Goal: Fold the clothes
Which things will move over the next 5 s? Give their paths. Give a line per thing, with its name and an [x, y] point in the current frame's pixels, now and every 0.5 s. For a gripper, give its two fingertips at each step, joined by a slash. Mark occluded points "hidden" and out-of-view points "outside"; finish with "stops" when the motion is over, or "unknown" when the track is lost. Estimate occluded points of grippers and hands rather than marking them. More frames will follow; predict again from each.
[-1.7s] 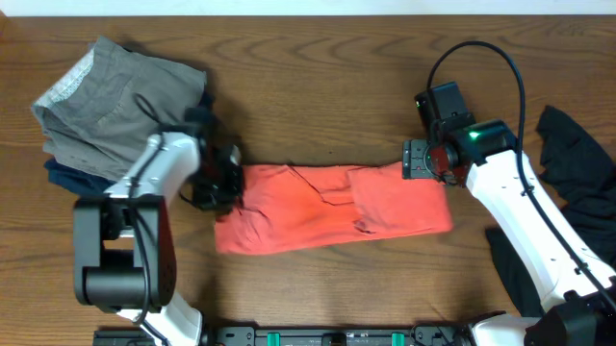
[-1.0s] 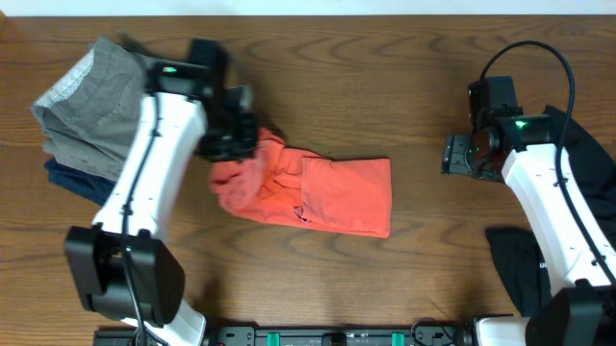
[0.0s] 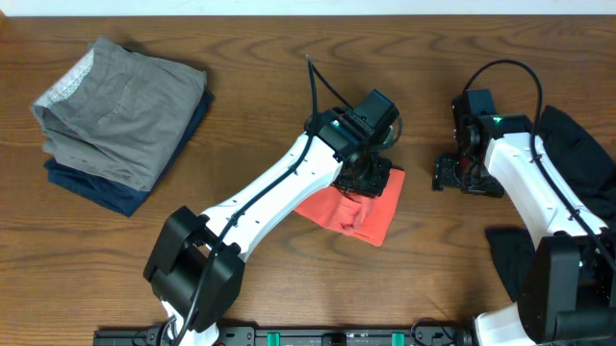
red t-shirt: [344, 194] [343, 192] [342, 190] [342, 190] [350, 191] [351, 191] [351, 191] [351, 197] [334, 201] [317, 201] [317, 201]
robot's left gripper: [366, 186]/[378, 189] [307, 131]/[330, 132] [257, 134]/[280, 130] [257, 135]/[280, 131] [256, 136]/[281, 131] [252, 159]/[286, 153] [296, 190]/[328, 187] [302, 187]/[334, 185] [279, 163]/[309, 155] [249, 195]/[282, 174] [264, 224]/[294, 208]
robot's right gripper: [442, 185]/[480, 190] [428, 179]/[464, 181] [369, 159]/[403, 149] [342, 178]/[372, 167] [412, 177]/[451, 178] [402, 159]/[442, 160] [401, 148]/[440, 148] [393, 184]/[431, 180] [364, 205]/[400, 199] [391, 196]/[432, 195] [431, 188]/[474, 196]

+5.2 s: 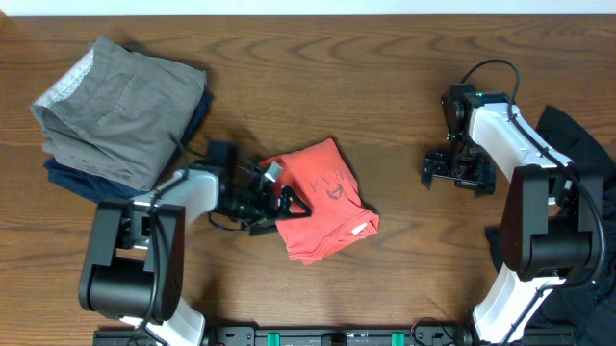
red t-shirt: [317, 201] [322, 200] [271, 144] [219, 91] [157, 56] [69, 43] [70, 43] [71, 43] [77, 49] [92, 62] [107, 75]
robot's left gripper: [287, 226]/[311, 215] [304, 224]/[308, 223] [269, 177]/[271, 176] [173, 87]/[175, 87] [125, 40]/[127, 40] [100, 65]/[101, 64] [165, 80]/[166, 79] [116, 23]/[117, 22] [48, 35]/[49, 34] [59, 65]/[60, 64] [113, 70]/[114, 68]

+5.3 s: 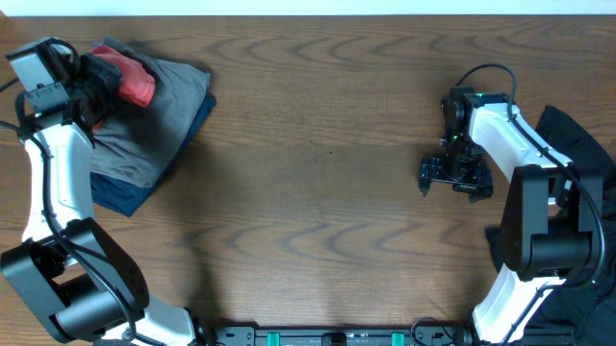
red t-shirt: [115, 83] [122, 94] [123, 97] [123, 98] [123, 99] [123, 99] [123, 102] stops
robot's left gripper: [116, 71]/[116, 70] [139, 84]/[145, 71] [157, 103]/[168, 88] [137, 117]/[160, 99] [72, 154]/[95, 122] [86, 134]/[99, 105] [93, 146]/[105, 117] [80, 153]/[92, 123] [90, 144]/[99, 116] [67, 133]/[75, 104] [79, 141]/[85, 113]

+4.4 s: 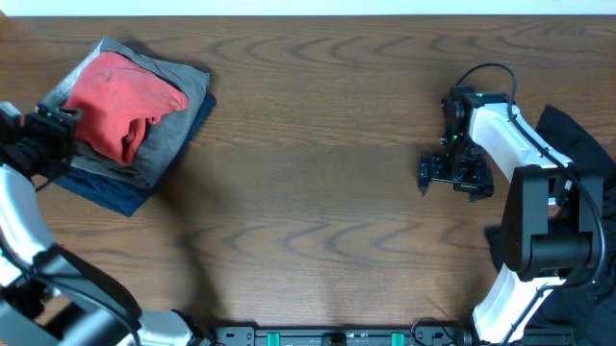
robot's left gripper: [74, 141]/[81, 111] [73, 137]/[81, 108] [75, 145]/[81, 117] [77, 148]/[84, 119] [67, 132]/[71, 106] [45, 123]/[51, 96] [78, 123]/[86, 96] [138, 118]/[174, 101] [130, 134]/[175, 129] [99, 148]/[143, 143] [107, 144]/[148, 139]
robot's right gripper: [425, 194]/[469, 200] [425, 195]/[470, 202] [426, 196]/[470, 203] [426, 197]/[471, 203] [426, 198]/[471, 204] [426, 198]/[471, 205] [426, 198]/[471, 204] [419, 193]/[464, 200] [408, 184]/[450, 191] [401, 178]/[442, 185] [401, 179]/[442, 185]

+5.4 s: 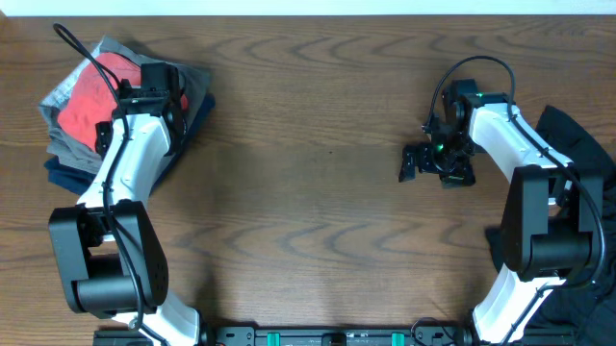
red t-shirt: [118, 105] [115, 106] [108, 109] [100, 111] [105, 113] [114, 113] [119, 117] [111, 121] stops
robot's left gripper: [99, 149]/[139, 147] [99, 154]/[136, 152] [89, 152]/[90, 152] [81, 145]/[90, 147] [60, 139]/[98, 139] [31, 146]/[75, 122] [68, 142]/[110, 123] [107, 102]/[159, 104] [154, 122]/[193, 137] [141, 118]/[176, 133] [141, 125]/[174, 141]

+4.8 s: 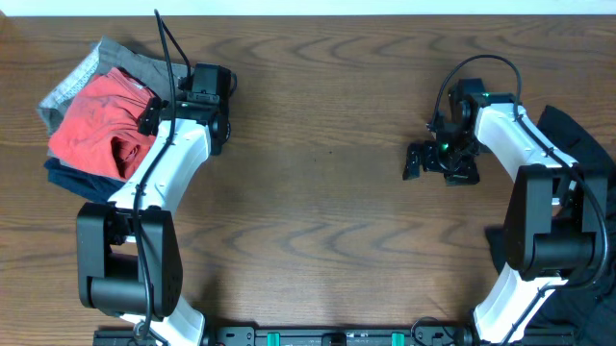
robot's left gripper: [142, 122]/[174, 137] [144, 124]/[175, 144] [142, 117]/[167, 139] [162, 130]/[179, 158] [162, 117]/[171, 136] [164, 107]/[164, 108] [174, 77]/[174, 77] [183, 103]/[196, 110] [138, 46]/[171, 50] [185, 123]/[235, 121] [195, 223]/[244, 219]
robot's right gripper: [405, 177]/[446, 183] [405, 177]/[446, 183] [405, 177]/[445, 182] [405, 176]/[445, 182] [406, 177]/[446, 182] [406, 177]/[447, 182] [407, 176]/[447, 181] [407, 176]/[447, 181] [407, 176]/[447, 181] [406, 172]/[447, 178] [409, 201]/[451, 217]

